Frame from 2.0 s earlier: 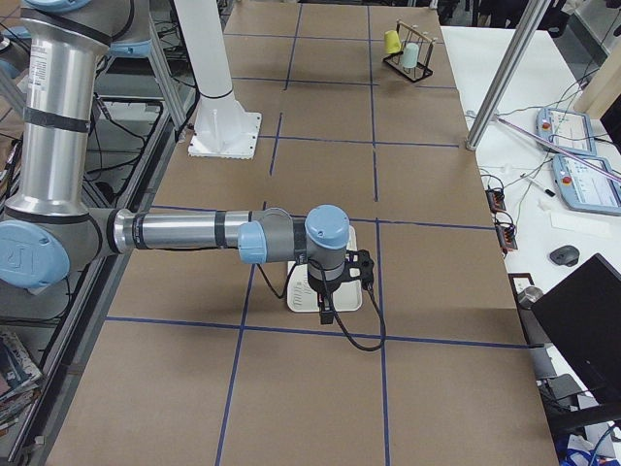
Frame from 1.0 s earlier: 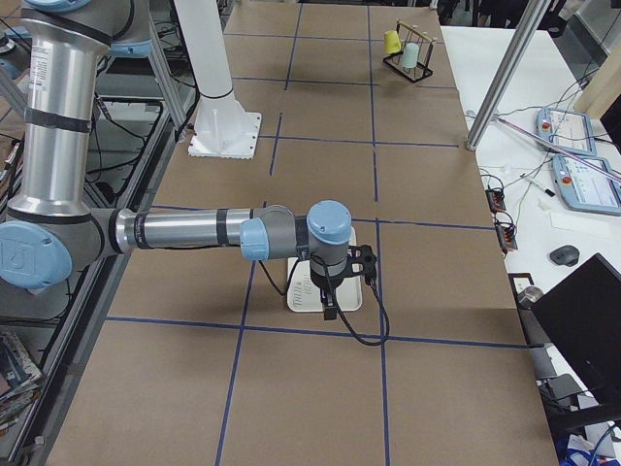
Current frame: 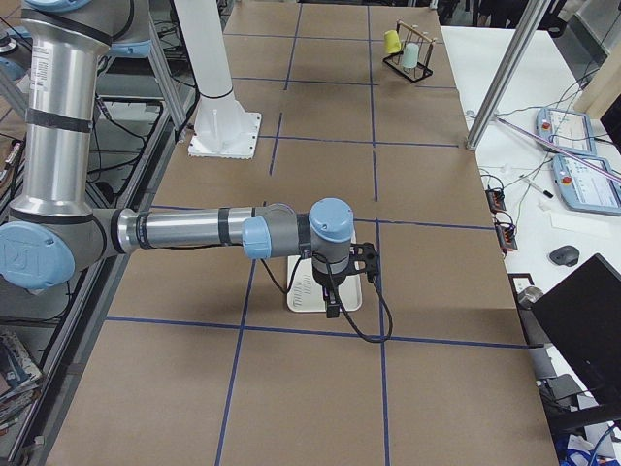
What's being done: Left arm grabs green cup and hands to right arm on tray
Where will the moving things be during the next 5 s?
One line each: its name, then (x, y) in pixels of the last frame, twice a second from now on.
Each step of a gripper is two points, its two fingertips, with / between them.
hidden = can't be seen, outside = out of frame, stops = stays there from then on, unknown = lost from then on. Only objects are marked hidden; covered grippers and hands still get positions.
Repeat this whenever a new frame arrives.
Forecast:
pale green cup: (410, 55) (410, 55) (410, 55) (410, 55) (410, 55) (411, 54) (412, 48) (409, 28) (397, 32) (380, 46) (363, 56)
robot's left gripper: (389, 6)/(381, 14) (404, 26)/(398, 36) (414, 39)/(408, 51) (414, 43)/(409, 55) (412, 47)/(407, 59) (411, 50)/(406, 60) (412, 44)/(409, 51) (410, 22)/(407, 29) (398, 23)/(397, 29) (378, 44)/(379, 46) (361, 53)/(364, 50)
robot's right gripper: (326, 281)/(331, 312) (327, 281)/(331, 312) (327, 281)/(331, 312) (326, 281)/(331, 313) (326, 281)/(331, 313) (326, 281)/(330, 313) (326, 281)/(330, 313) (327, 281)/(331, 313) (336, 265)/(343, 295) (361, 213)/(367, 241) (360, 144)/(360, 172)

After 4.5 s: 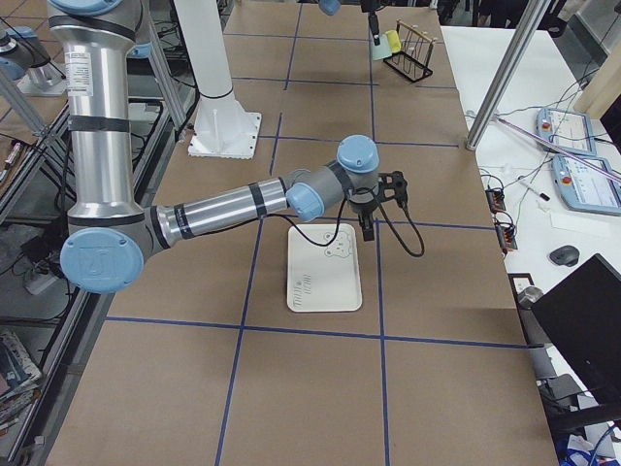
pale green cup: (380, 47) (363, 57) (345, 67) (331, 71) (319, 69) (308, 67) stops
robot's left gripper: (378, 45)/(379, 46) (361, 53)/(363, 50) (341, 67)/(344, 59) (320, 75)/(322, 65) (308, 71)/(309, 57) (304, 69)/(305, 54) stops
robot's right gripper: (361, 212)/(367, 240) (360, 143)/(360, 171) (337, 103)/(336, 131) (320, 72)/(318, 99) (319, 55)/(316, 82) (313, 55)/(310, 81) (308, 52)/(305, 77) (308, 49)/(306, 74) (307, 50)/(304, 72) (305, 53)/(304, 65) (305, 54)/(304, 62)

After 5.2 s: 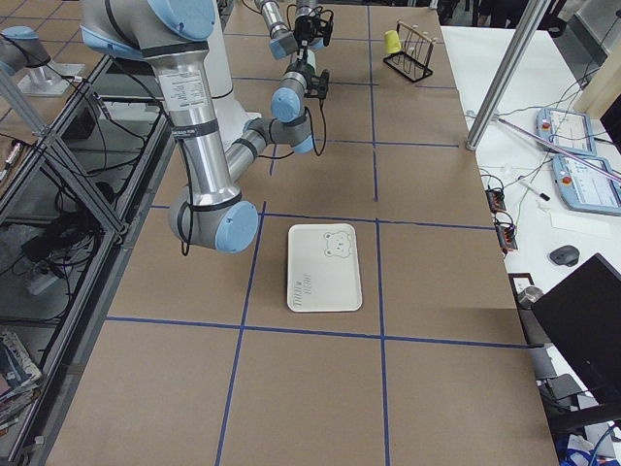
pale green cup: (307, 64) (307, 65) (307, 66) (310, 74) (323, 114) (334, 149) (343, 178) (342, 202) (340, 224) (332, 243) (325, 257)
robot's left gripper: (301, 68)/(304, 53) (304, 68)/(309, 47) (326, 71)/(332, 52) (351, 83)/(358, 72) (356, 85)/(361, 88) (350, 62)/(349, 75) (350, 29)/(346, 41) outside/(344, 6) outside stops
robot's right gripper: (304, 57)/(304, 59) (304, 57)/(304, 58) (304, 56)/(304, 57) (316, 73)/(315, 74) (330, 111)/(330, 112) (334, 138)/(334, 139) (342, 167)/(342, 168) (341, 202)/(341, 203) (337, 224)/(337, 225) (336, 237)/(336, 238) (323, 247)/(323, 249)

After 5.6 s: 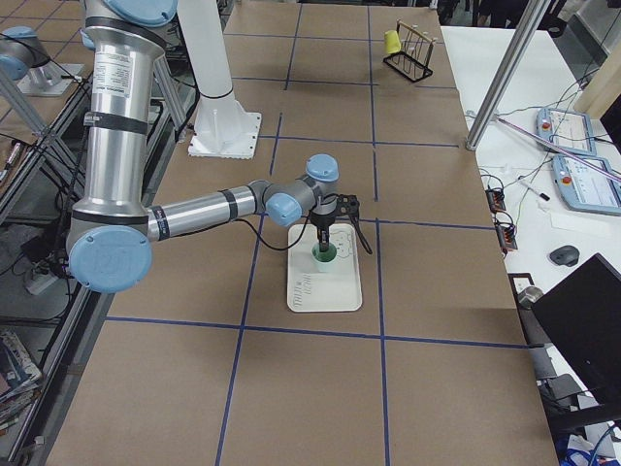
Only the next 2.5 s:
robot's right gripper: (322, 227)/(324, 246) (321, 234)/(328, 258) (298, 265)/(303, 295) (294, 268)/(298, 300) stops

